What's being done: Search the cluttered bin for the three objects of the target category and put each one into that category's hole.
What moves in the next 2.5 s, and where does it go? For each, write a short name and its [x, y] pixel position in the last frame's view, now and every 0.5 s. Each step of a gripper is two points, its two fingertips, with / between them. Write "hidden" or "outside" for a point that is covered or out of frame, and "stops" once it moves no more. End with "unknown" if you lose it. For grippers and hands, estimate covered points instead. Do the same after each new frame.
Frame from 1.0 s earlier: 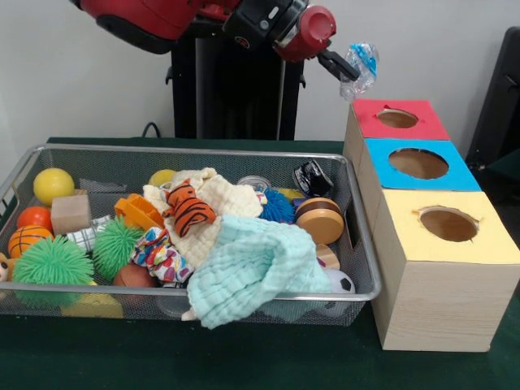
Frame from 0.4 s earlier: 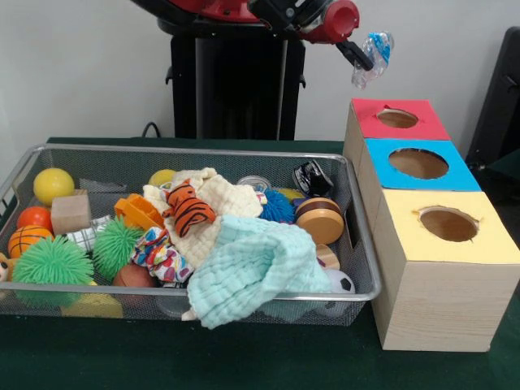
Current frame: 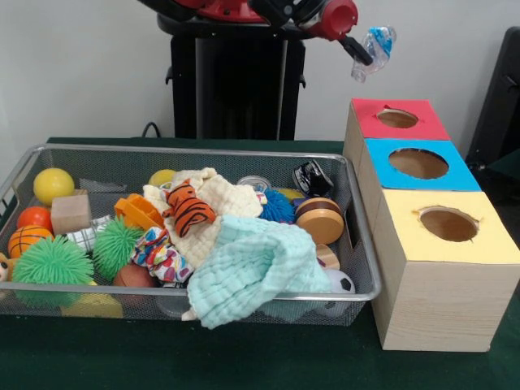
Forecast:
crushed clear plastic bottle with blue label: [374, 54] [377, 50] [391, 37] [419, 42] [442, 49] [438, 55]
gripper: [369, 56]/[372, 57] [371, 52]/[374, 53] [382, 41]/[385, 41] [410, 44]/[413, 43] [440, 50]/[443, 49] [433, 58]/[437, 57]

